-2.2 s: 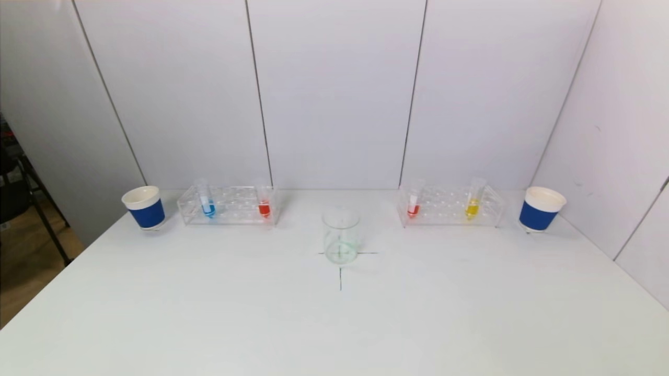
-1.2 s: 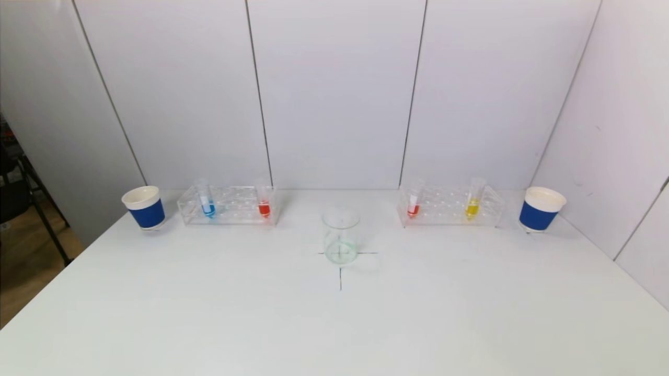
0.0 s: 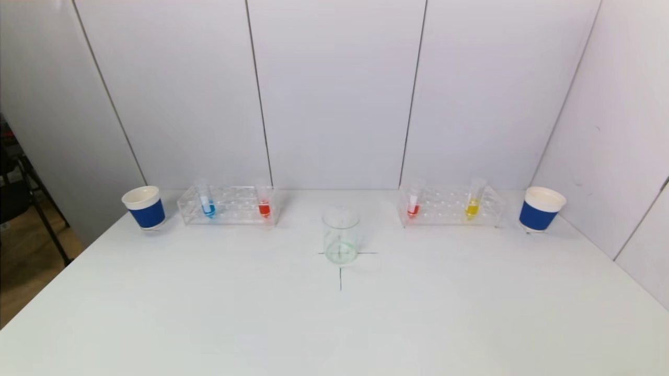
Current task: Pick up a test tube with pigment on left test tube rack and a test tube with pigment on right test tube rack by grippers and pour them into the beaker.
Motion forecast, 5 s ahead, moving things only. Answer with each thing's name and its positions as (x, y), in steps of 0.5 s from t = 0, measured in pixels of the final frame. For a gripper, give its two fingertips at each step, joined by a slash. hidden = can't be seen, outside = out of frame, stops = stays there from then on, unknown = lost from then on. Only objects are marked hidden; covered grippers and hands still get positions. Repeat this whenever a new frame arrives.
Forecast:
robot's left gripper: outside outside/(20, 193) (56, 160)/(126, 162) (117, 167)/(170, 167) (150, 179)/(193, 181) (168, 187)/(207, 188) (175, 187)/(212, 188) (177, 186)/(214, 187) (178, 184)/(214, 185) (180, 181)/(216, 183) (184, 181)/(220, 183)

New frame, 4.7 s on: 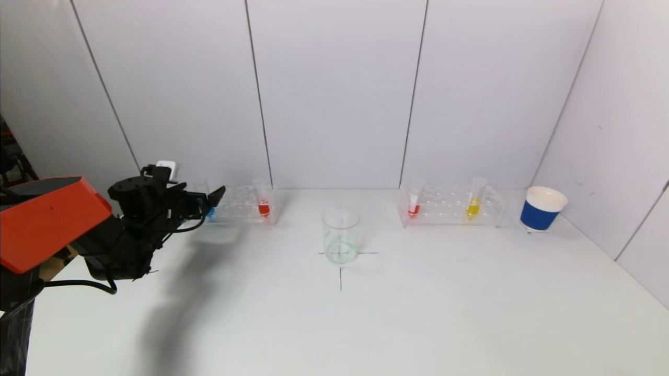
test tube with blue pigment: (206, 200) (206, 200) (206, 200) (206, 200) (206, 200) (206, 200) (206, 198) (204, 194) (202, 168) (218, 128) (258, 106)
robot's left gripper: (183, 182)/(219, 183) (185, 181)/(221, 183) (185, 181)/(221, 183) (186, 181)/(221, 183) (187, 181)/(220, 183) (199, 182)/(208, 183) (199, 182)/(207, 182) (198, 178)/(207, 178) (196, 152)/(204, 152) (204, 108)/(214, 109) (251, 81)/(261, 84)

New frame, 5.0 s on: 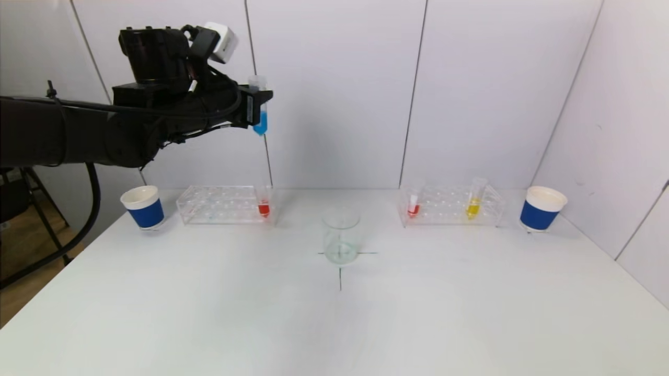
test tube with blue pigment: (258, 106) (304, 113) (326, 145) (332, 157) (334, 160) (333, 165) (335, 173) (335, 178) (332, 178) stops
robot's left gripper: (251, 81)/(261, 84) (307, 85)/(315, 91) (335, 123)/(339, 132) (342, 141)/(344, 152) (344, 147)/(345, 159) (341, 152)/(341, 163) (343, 164)/(343, 175) (344, 167)/(343, 177) stops

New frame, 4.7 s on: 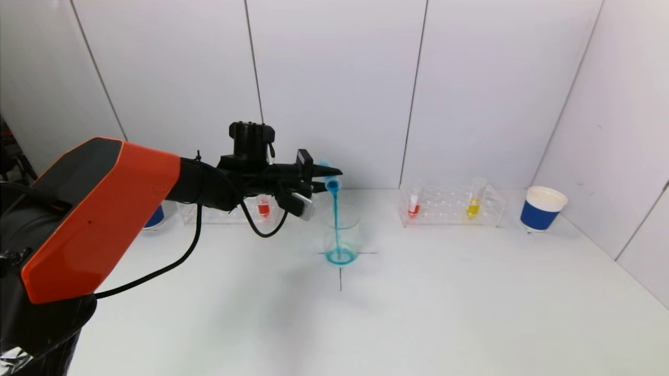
test tube with blue pigment: (329, 176) (330, 175) (332, 173) (333, 172) (333, 170) (334, 168) (332, 160) (319, 132) (284, 108) (233, 95) (183, 82)
robot's left gripper: (340, 169)/(338, 178) (340, 169)/(338, 178) (341, 171)/(338, 180) (345, 169)/(342, 176) (346, 168)/(342, 175) (346, 167)/(342, 175) (342, 147)/(341, 157) (331, 123)/(331, 133) (307, 89)/(312, 99) (263, 60)/(272, 68) (196, 46)/(208, 51)

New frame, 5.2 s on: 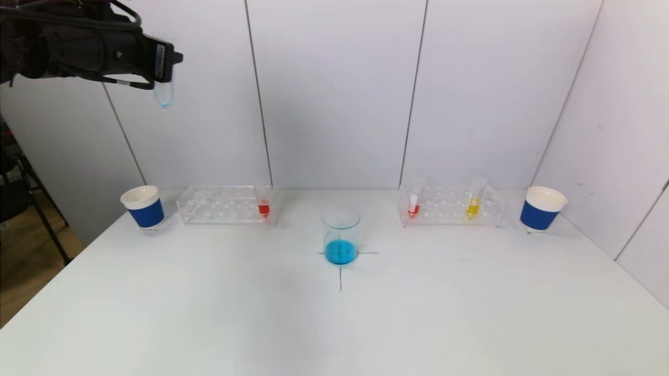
test tube with blue pigment: (163, 77) (101, 102) (70, 124) (87, 141) (109, 158) (131, 174) (139, 185) (141, 189) (141, 190) (144, 196) (147, 201)
robot's left gripper: (154, 44)/(167, 48) (66, 66)/(82, 66) (52, 96)/(67, 95) (79, 125)/(91, 124) (103, 145)/(114, 143) (121, 157)/(131, 156) (125, 165)/(135, 164) (127, 171)/(136, 169) (127, 172)/(137, 171) (125, 173)/(138, 171) (111, 175)/(150, 170)

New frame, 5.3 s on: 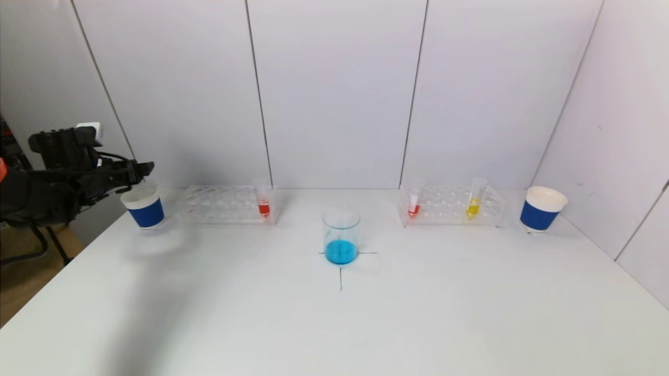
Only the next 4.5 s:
robot's left gripper: (101, 163)/(146, 158) (74, 118)/(129, 115) (34, 141)/(107, 142) outside/(38, 252) outside outside outside stops

